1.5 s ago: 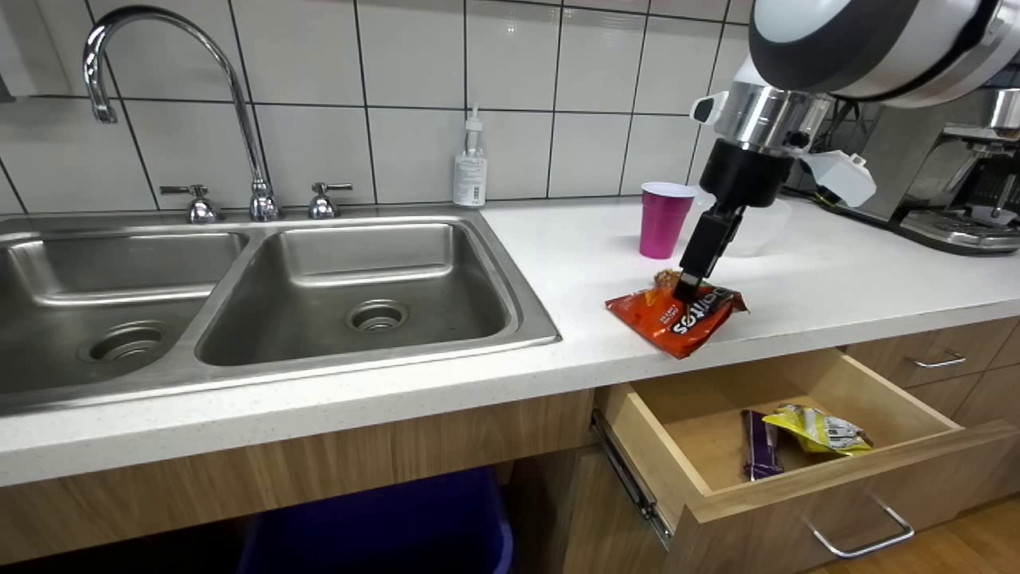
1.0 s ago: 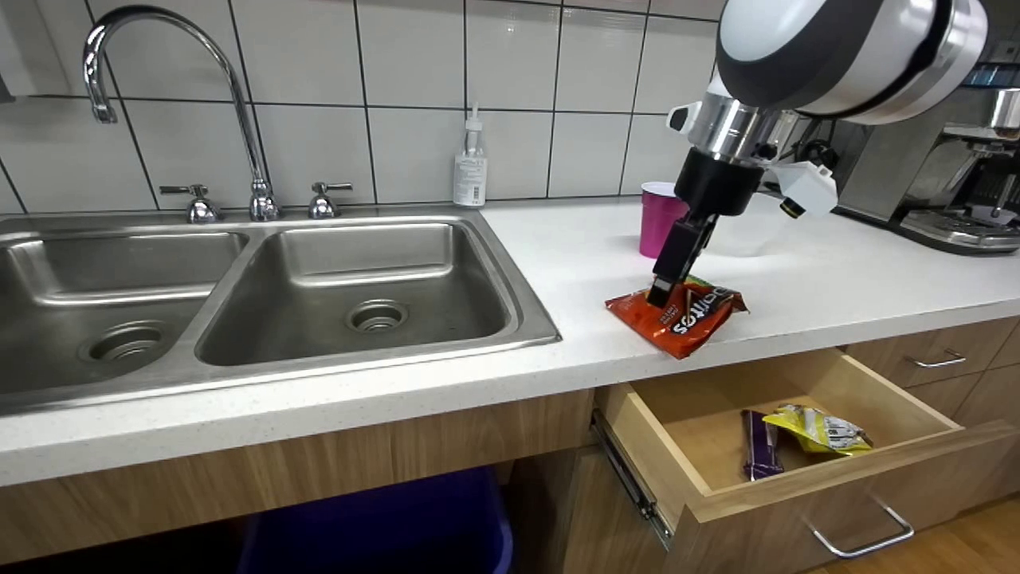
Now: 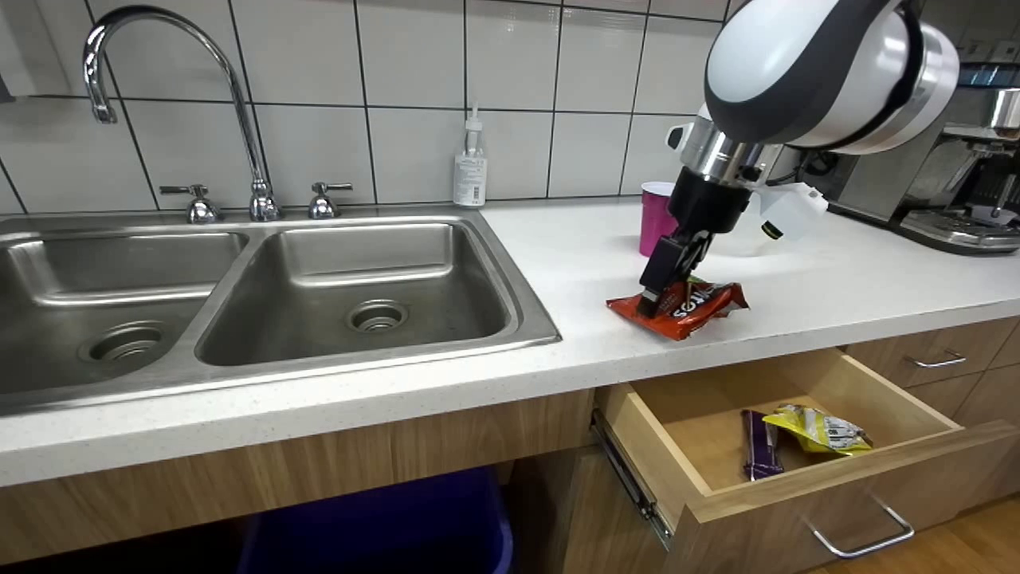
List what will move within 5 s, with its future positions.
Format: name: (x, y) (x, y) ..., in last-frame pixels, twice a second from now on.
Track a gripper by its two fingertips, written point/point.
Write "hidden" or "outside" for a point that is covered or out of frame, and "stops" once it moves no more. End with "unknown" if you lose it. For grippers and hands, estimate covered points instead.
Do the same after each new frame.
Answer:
red Doritos chip bag: (677, 308) (694, 320) (711, 333) (724, 349) (717, 379) (711, 410) (708, 424) stops
gripper: (669, 290)/(646, 314) (679, 293)/(657, 317) (701, 303)/(680, 328) (730, 313)/(716, 338) (752, 302)/(740, 326) (759, 295)/(746, 318) (760, 294)/(745, 316) (760, 295)/(745, 316) (778, 301)/(750, 318) (821, 312)/(784, 328) (857, 310)/(816, 326)

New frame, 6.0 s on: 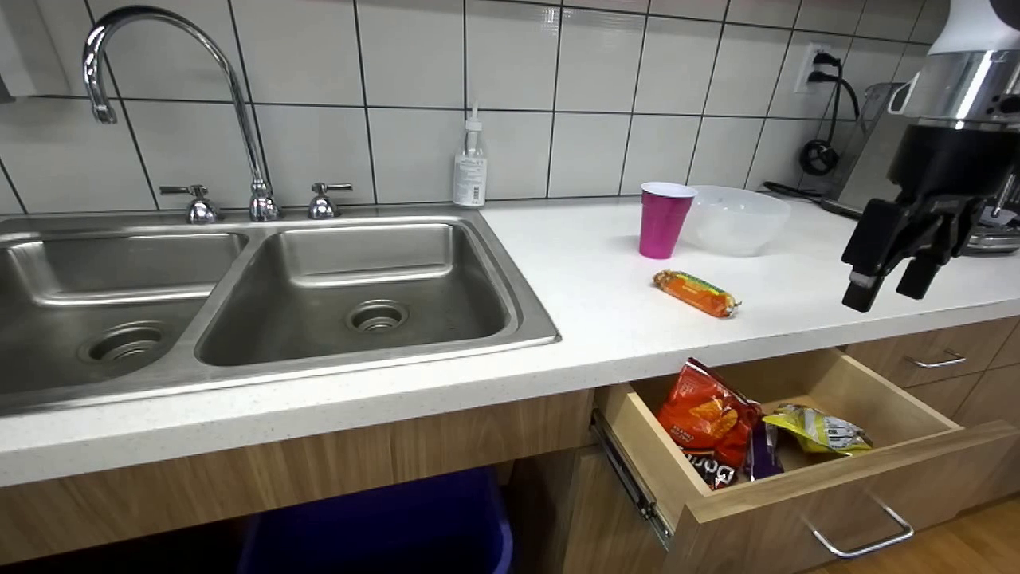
gripper: (904, 295)/(859, 308) (909, 303)/(864, 317) (940, 336)/(896, 352) (975, 378)/(934, 400) (1013, 422)/(974, 450) (1015, 425)/(976, 452) (1013, 425)/(974, 452) (1011, 446)/(973, 475) (1001, 466)/(964, 500) (984, 477)/(943, 515) (973, 480)/(931, 519)

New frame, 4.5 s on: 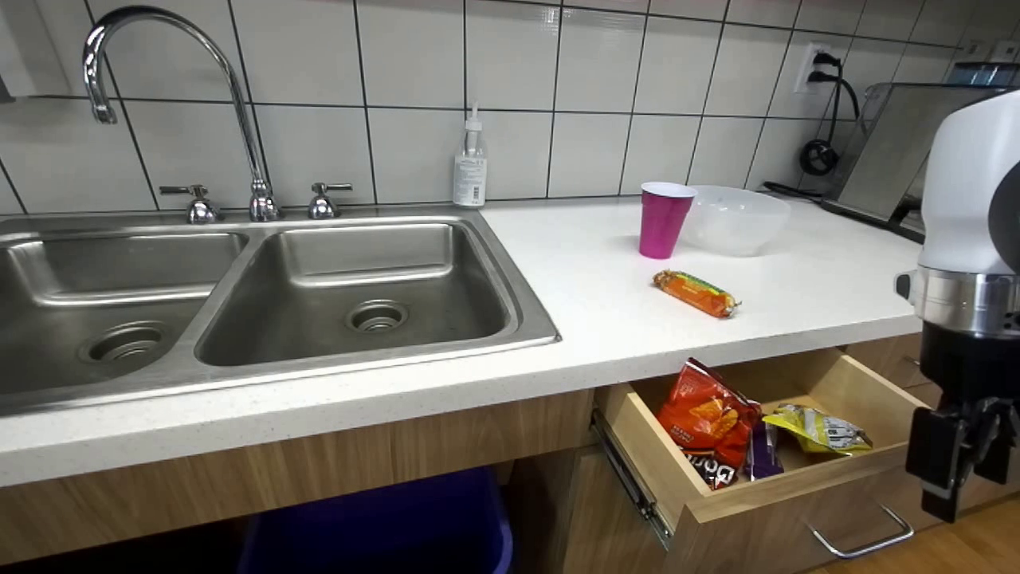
red Doritos chip bag: (708, 424) (707, 423) (706, 422) (706, 421) (705, 420) (705, 418) (704, 418) (703, 416) (698, 412) (690, 405) (682, 401)
wooden drawer with metal handle: (797, 461) (793, 459) (790, 456) (787, 454) (785, 452) (782, 451) (781, 450) (777, 447) (768, 439) (755, 428) (745, 420)
yellow snack bag: (818, 429) (814, 427) (811, 424) (807, 422) (805, 420) (802, 418) (800, 416) (796, 413) (784, 405) (770, 392) hidden
purple snack bar: (760, 446) (758, 444) (756, 441) (753, 438) (751, 436) (749, 435) (747, 434) (745, 430) (741, 426) hidden hidden
gripper: (984, 478)/(942, 516) (972, 479)/(930, 518) (943, 456)/(894, 487) (926, 444)/(874, 472) (921, 440)/(866, 466) (927, 454)/(870, 479) (926, 462)/(868, 486) (909, 459)/(850, 479) (893, 447)/(833, 465) (863, 425)/(808, 442) (841, 409)/(787, 424)

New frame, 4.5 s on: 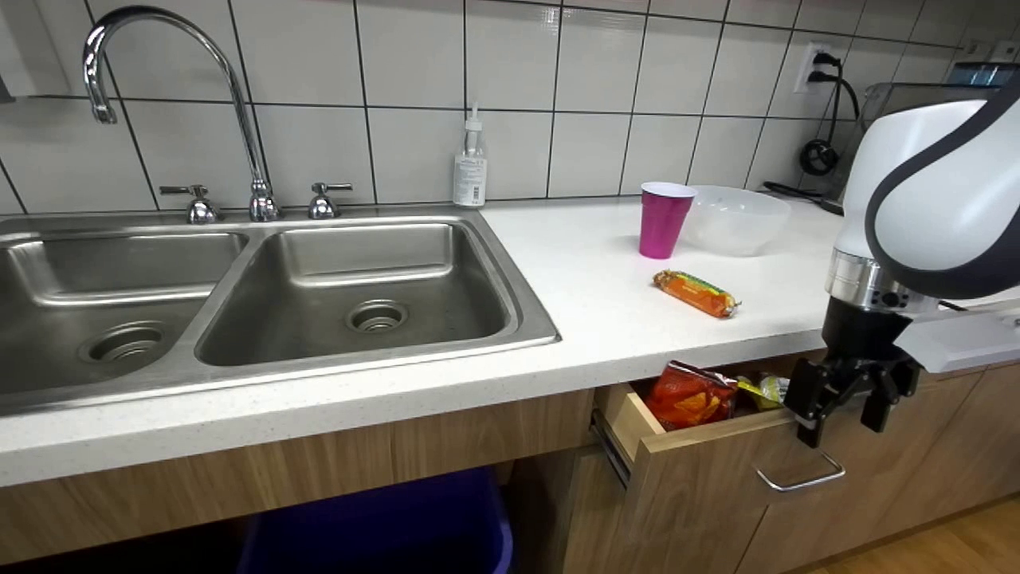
red Doritos chip bag: (690, 405) (683, 402) (676, 398) (671, 396) stops
wooden drawer with metal handle: (755, 429) (745, 421) (736, 413) (730, 408) stops
gripper: (865, 426)/(809, 443) (842, 410)/(788, 426) (823, 396)/(771, 410) (812, 388)/(759, 400) (805, 383)/(753, 395) (804, 382)/(752, 394) (804, 382)/(752, 394) (804, 382)/(752, 394) (815, 394)/(762, 407) (877, 405)/(816, 420) (976, 407)/(909, 425)

